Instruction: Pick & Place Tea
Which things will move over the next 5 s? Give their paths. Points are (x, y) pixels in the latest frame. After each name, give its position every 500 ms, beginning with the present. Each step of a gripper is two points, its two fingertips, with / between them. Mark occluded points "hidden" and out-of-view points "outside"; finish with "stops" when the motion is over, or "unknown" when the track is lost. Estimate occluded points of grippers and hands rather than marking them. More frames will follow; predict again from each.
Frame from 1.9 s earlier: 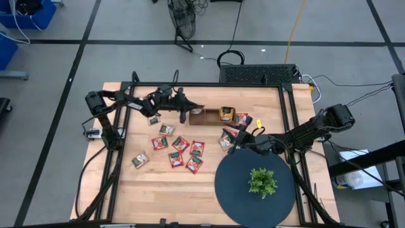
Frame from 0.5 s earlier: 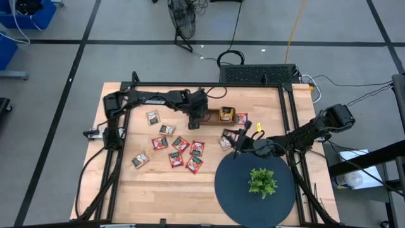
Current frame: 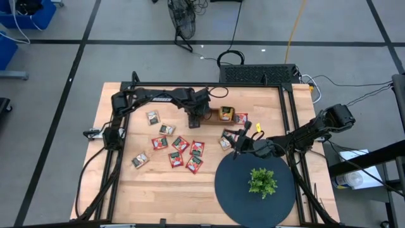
beige tea bag: (225, 143) (225, 143) (225, 143) (225, 143) (225, 143) (225, 143) (223, 143) (219, 143) (216, 144) stops
robot's right gripper: (223, 134)/(224, 130) (223, 134)/(224, 131) (223, 134)/(224, 131) (222, 139)/(223, 133) (228, 143)/(229, 134) (232, 145)/(236, 138) (229, 147)/(234, 141) (223, 149)/(227, 144) (215, 144)/(216, 136) (216, 148)/(215, 140) (218, 150)/(218, 147)

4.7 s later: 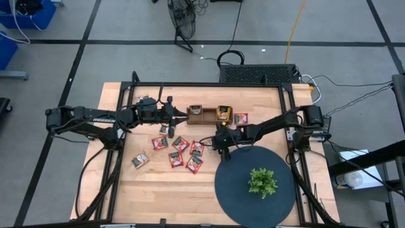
beige tea bag: (215, 143) (215, 142) (214, 139) (211, 132) (208, 125) (207, 121) (207, 122) (208, 122) (204, 121) stops
robot's left gripper: (190, 115)/(190, 118) (190, 115)/(190, 118) (196, 125)/(196, 128) (204, 126)/(204, 128) (205, 123)/(206, 125) (205, 122)/(206, 124) (204, 118)/(205, 123) (202, 114)/(205, 123) (204, 118)/(206, 127) (205, 120)/(205, 124) (201, 120)/(201, 121)
robot's right gripper: (217, 149)/(216, 142) (217, 149)/(217, 149) (210, 132)/(210, 132) (206, 121)/(206, 121) (205, 122)/(205, 122) (206, 124)/(206, 124) stops

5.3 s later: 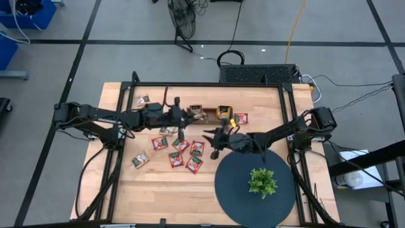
beige tea bag: (200, 117) (199, 122) (199, 119) (199, 120) (199, 120) (199, 121) (199, 122) (213, 125) (211, 130) (208, 134) (208, 133)
robot's left gripper: (200, 117)/(200, 118) (199, 122)/(199, 123) (200, 120)/(199, 121) (199, 120)/(199, 122) (200, 121)/(199, 122) (199, 121)/(199, 122) (200, 122)/(200, 125) (203, 117)/(204, 122) (210, 124)/(211, 133) stops
robot's right gripper: (202, 133)/(203, 130) (207, 129)/(207, 124) (203, 129)/(202, 121) (205, 126)/(204, 119) (206, 120)/(206, 115) (204, 123)/(204, 119) (204, 122)/(204, 122) (218, 125)/(218, 125) (213, 130)/(213, 130) (211, 134)/(211, 134) (211, 133)/(211, 133)

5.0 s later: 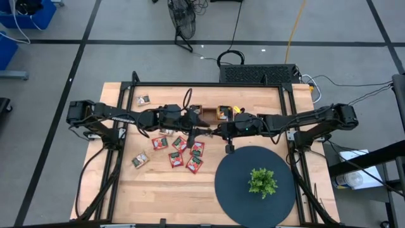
beige tea bag: (208, 133) (208, 132) (206, 126) (202, 114) (199, 111) (198, 111) (197, 111) (195, 111) (195, 112) (195, 112) hidden
robot's left gripper: (211, 126)/(211, 131) (210, 128)/(210, 128) (211, 126)/(211, 126) (201, 110)/(201, 110) (194, 105)/(194, 105) (198, 108)/(198, 108) (196, 108)/(196, 108) (194, 105)/(194, 107) (195, 100)/(197, 106) (194, 113)/(194, 113) (195, 117)/(195, 117)
robot's right gripper: (211, 133)/(211, 133) (213, 133)/(213, 133) (215, 129)/(215, 128) (217, 133)/(218, 125) stops

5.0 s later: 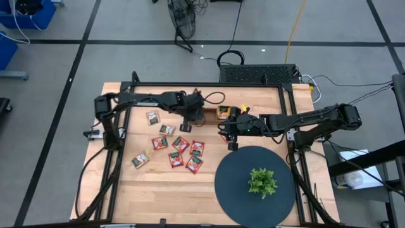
beige tea bag: hidden hidden hidden hidden hidden hidden (143, 100) (143, 100) (143, 100) (147, 111) (163, 119)
beige tea bag: (153, 118) (153, 118) (153, 118) (153, 118) (153, 118) (153, 118) (153, 118) (153, 118) (153, 118) (154, 120) (159, 132)
robot's left gripper: (195, 117)/(195, 117) (194, 119)/(194, 119) (197, 112)/(197, 113) (197, 113)/(197, 113) (199, 107)/(199, 107) (199, 105)/(199, 106) (156, 93)/(160, 96) (139, 96)/(148, 99) (139, 98)/(143, 100) (149, 111)/(149, 111) (164, 119)/(165, 120)
robot's right gripper: (218, 132)/(218, 125) (218, 132)/(219, 125) (218, 132)/(219, 125) (218, 132)/(219, 125) (219, 133)/(220, 126) (226, 134)/(227, 127) (226, 136)/(227, 129) (224, 135)/(225, 129) stops

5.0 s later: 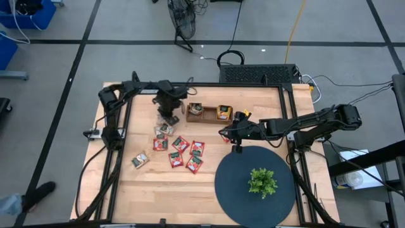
beige tea bag: (167, 129) (167, 129) (167, 129) (167, 128) (167, 128) hidden hidden (188, 130) stops
robot's left gripper: (164, 119)/(165, 120) (170, 118)/(171, 119) (169, 125)/(176, 131) (166, 126)/(174, 132) (167, 129)/(173, 134) (170, 131)/(170, 132) (179, 132)/(178, 132) (189, 137)/(189, 137) (191, 136)/(190, 136) (193, 138)/(193, 138) (193, 138)/(193, 139)
robot's right gripper: (223, 135)/(224, 128) (223, 135)/(224, 128) (223, 135)/(224, 128) (223, 135)/(224, 128) (223, 135)/(224, 128) (223, 134)/(224, 128) (217, 129)/(218, 123) (207, 134)/(206, 126) (196, 135)/(194, 128) (194, 134)/(192, 128) (193, 129)/(193, 129)

